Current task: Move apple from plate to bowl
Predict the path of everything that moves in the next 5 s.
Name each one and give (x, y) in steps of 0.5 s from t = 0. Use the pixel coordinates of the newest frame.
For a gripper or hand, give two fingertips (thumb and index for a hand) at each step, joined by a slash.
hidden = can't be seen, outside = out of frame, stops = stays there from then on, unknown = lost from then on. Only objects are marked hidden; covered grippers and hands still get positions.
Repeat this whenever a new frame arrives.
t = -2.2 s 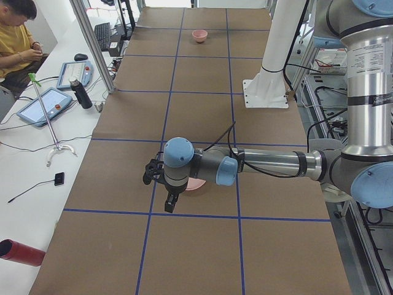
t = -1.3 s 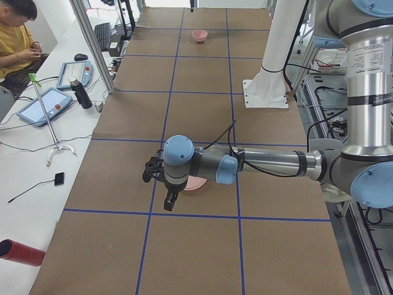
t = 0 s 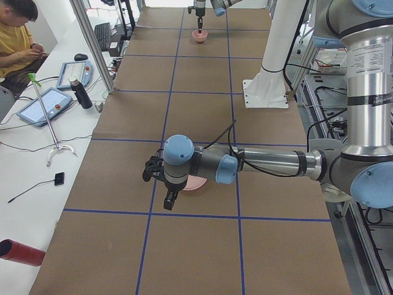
pink bowl: (200, 36) (191, 36) (183, 45) (184, 61) (190, 78) (194, 88) stops
hand on the left: (39, 51)/(42, 53) (40, 51)/(43, 54) (39, 51)/(43, 54) (36, 49)/(40, 52) (31, 45)/(35, 48) (28, 42)/(31, 45) (27, 41)/(30, 44) (25, 41)/(28, 44) (24, 41)/(27, 43) (23, 41)/(26, 43) (25, 44)/(28, 46)
hand on the right: (37, 48)/(43, 52) (37, 47)/(43, 52) (36, 48)/(42, 52) (36, 49)/(41, 54) (36, 51)/(41, 57) (35, 52)/(40, 58) (34, 51)/(39, 57) (34, 51)/(38, 56) (33, 51)/(37, 56) (34, 51)/(37, 56) (38, 55)/(43, 60)
robot's left gripper: (170, 206)/(178, 185) (170, 206)/(178, 185) (170, 206)/(179, 185) (171, 206)/(179, 186) (171, 206)/(179, 186) (171, 206)/(179, 186) (171, 206)/(179, 186) (169, 204)/(178, 184) (166, 201)/(175, 181) (165, 187)/(175, 169) (169, 175)/(176, 158)
robot's right gripper: (200, 35)/(199, 34) (193, 34)/(193, 34) (183, 49)/(184, 49) (190, 74)/(190, 73) (197, 85)/(197, 84) (197, 84)/(198, 84) (196, 84)/(197, 82) (184, 69)/(188, 64) (171, 47)/(174, 42) (174, 28)/(174, 23) (186, 15)/(184, 10)

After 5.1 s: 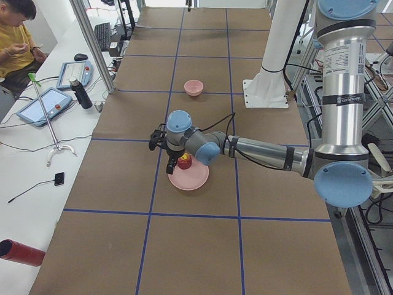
red apple: (184, 161) (184, 161) (184, 161) (184, 160) (181, 156) (180, 149) (184, 125) (189, 101) (192, 82) (193, 86) (193, 86)
hand on the left: (25, 44)/(29, 47) (26, 46)/(30, 48) (27, 47)/(31, 49) (29, 48)/(33, 50) (35, 47)/(40, 50) (40, 47)/(45, 49) (40, 45)/(44, 48) (39, 44)/(44, 47) (40, 44)/(44, 47) (45, 50)/(50, 52) (45, 52)/(50, 54)
hand on the right: (39, 56)/(45, 61) (40, 55)/(45, 60) (40, 53)/(45, 59) (40, 51)/(45, 56) (37, 47)/(44, 51) (35, 43)/(42, 47) (35, 42)/(42, 45) (35, 41)/(41, 44) (35, 42)/(42, 44) (41, 47)/(48, 50) (42, 48)/(49, 51)
robot's left gripper: (171, 172)/(177, 155) (180, 164)/(185, 149) (184, 168)/(188, 155) (184, 168)/(188, 155) (183, 166)/(187, 155) (175, 148)/(179, 137) (181, 111)/(182, 102) (190, 89)/(189, 81) (195, 88)/(195, 81) (195, 92)/(194, 84) (195, 92)/(194, 83)

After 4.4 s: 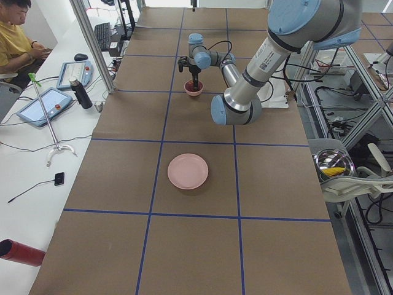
hand on the left: (45, 50)/(50, 52) (45, 51)/(50, 53) (45, 53)/(49, 55) (42, 54)/(47, 57) (35, 56)/(40, 58) (36, 57)/(41, 60) (37, 59)/(42, 62) (38, 61)/(43, 63) (40, 63)/(44, 65) stops
hand on the right: (41, 47)/(48, 50) (42, 48)/(49, 51) (43, 49)/(50, 53) (43, 51)/(48, 54) (37, 52)/(42, 56) (36, 53)/(42, 58) (36, 55)/(42, 59) (36, 57)/(42, 61) (39, 58)/(44, 62) stops
robot's left gripper: (195, 92)/(195, 84) (195, 93)/(194, 84) (193, 90)/(193, 80) (183, 103)/(186, 93) (161, 136)/(168, 123) (160, 181)/(167, 164) (175, 215)/(178, 194) (177, 213)/(179, 191) (173, 211)/(176, 189) (174, 214)/(177, 191) (176, 216)/(178, 193)

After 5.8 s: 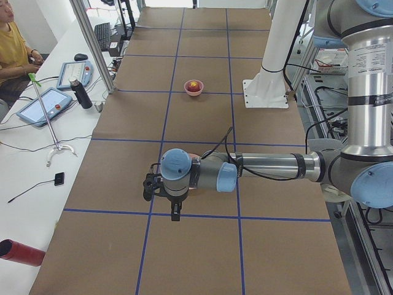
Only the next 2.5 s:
hand on the left: (37, 66)/(41, 68) (38, 67)/(41, 69) (39, 61)/(42, 64) (30, 36)/(33, 36) (20, 19)/(22, 17) (16, 20)/(18, 19)

